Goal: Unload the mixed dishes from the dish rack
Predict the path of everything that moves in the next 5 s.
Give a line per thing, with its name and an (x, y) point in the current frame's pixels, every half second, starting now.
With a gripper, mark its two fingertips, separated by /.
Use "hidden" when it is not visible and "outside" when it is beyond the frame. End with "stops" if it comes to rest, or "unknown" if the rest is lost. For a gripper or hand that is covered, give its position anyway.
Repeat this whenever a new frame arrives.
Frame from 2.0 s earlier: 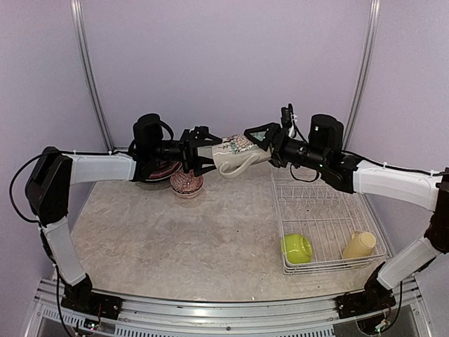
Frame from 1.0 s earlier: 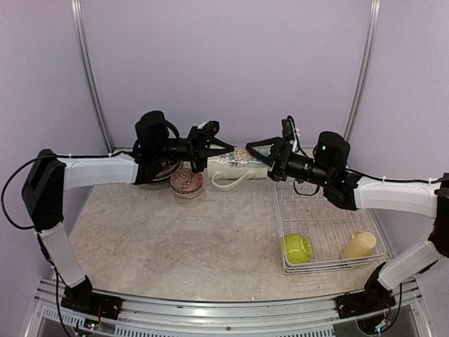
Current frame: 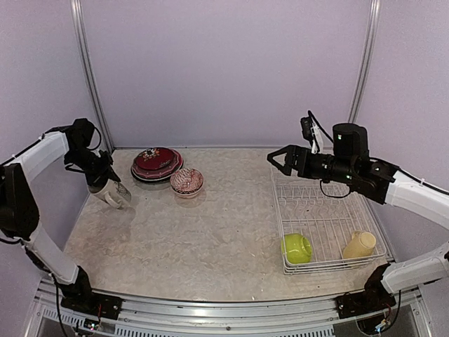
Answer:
yellow mug: (359, 246) (359, 246) (359, 246) (359, 246) (359, 246) (359, 246) (357, 246) (342, 238) (329, 231) stops
robot's left gripper: (118, 182)/(120, 181) (117, 188)/(119, 186) (113, 185)/(126, 177) (103, 153)/(119, 138) (122, 121)/(135, 104) (126, 131)/(139, 116) (126, 131)/(139, 116) (127, 132)/(139, 116) (129, 133)/(140, 117) (131, 134)/(142, 118) (132, 135)/(143, 119)
robot's right gripper: (269, 157)/(288, 161) (288, 187)/(313, 188) (305, 222)/(330, 221) (326, 222)/(355, 222) (347, 229)/(377, 232) (345, 238)/(374, 242) (346, 242)/(368, 245) (338, 224)/(359, 230) (320, 220)/(341, 223) (318, 214)/(345, 218) (318, 221)/(344, 225)

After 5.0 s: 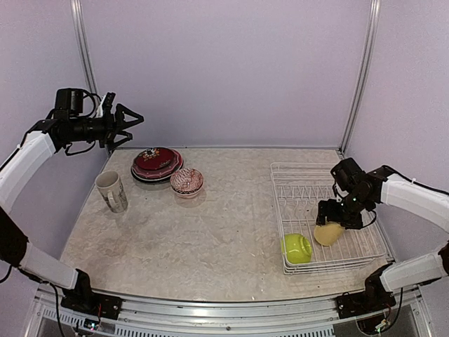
yellow mug: (330, 230) (328, 230) (328, 221) (317, 195) (283, 179) (248, 162) (238, 153) (213, 166) (164, 196) (132, 204) (132, 204)
robot's left gripper: (132, 135)/(143, 119) (132, 135)/(143, 119) (133, 136)/(144, 120) (162, 146)/(170, 125) (217, 166)/(222, 142) (233, 165)/(235, 147) (234, 153)/(233, 148) (222, 157)/(222, 155) (165, 191)/(166, 190) (142, 198)/(143, 197) (138, 203)/(144, 202)
robot's right gripper: (317, 222)/(343, 226) (317, 223)/(339, 226) (319, 212)/(340, 217) (311, 188)/(327, 196) (265, 162)/(274, 171) (239, 154)/(246, 162) (236, 146)/(238, 156) (231, 152)/(236, 163) (242, 160)/(259, 167) (281, 173)/(302, 179) (288, 190)/(312, 194)

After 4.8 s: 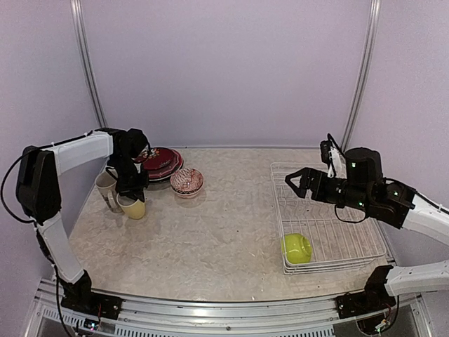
lime green bowl: (296, 249) (296, 249) (296, 249) (296, 248) (298, 246) (301, 237) (312, 225) (326, 227) (325, 226) (324, 223) (323, 203)
robot's left gripper: (141, 201)/(143, 201) (134, 202)/(147, 200) (130, 152)/(156, 146) (144, 139)/(168, 131) (149, 148)/(169, 137) (152, 148)/(171, 136) (152, 148)/(172, 136) (153, 148)/(172, 136) (154, 149)/(171, 136) (155, 149)/(171, 135) (164, 153)/(179, 140)
robot's right gripper: (287, 178)/(309, 184) (289, 213)/(314, 213) (290, 235)/(315, 232) (288, 242)/(311, 241) (312, 238)/(337, 240) (307, 236)/(332, 238) (336, 233)/(360, 237) (330, 213)/(354, 219) (328, 228)/(343, 232) (332, 226)/(333, 227) (338, 218)/(338, 218)

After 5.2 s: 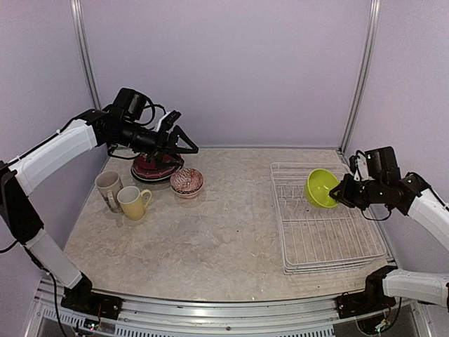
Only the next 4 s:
lime green bowl: (322, 188) (248, 181) (219, 186) (203, 182) (183, 165) (186, 178) stops
robot's left gripper: (183, 162)/(197, 150) (199, 176)/(212, 169) (198, 192)/(207, 191) (192, 189)/(193, 189) (170, 170)/(171, 170) (167, 179)/(178, 178) (132, 117)/(159, 110) (72, 86)/(91, 78) (75, 89)/(94, 82)
robot's right gripper: (330, 194)/(331, 194) (258, 182)/(259, 182) (229, 186)/(230, 186) (212, 186)/(240, 182) (258, 169)/(289, 166) (280, 166)/(311, 165) (290, 130)/(321, 125) (322, 86)/(353, 83) (336, 80)/(365, 79)

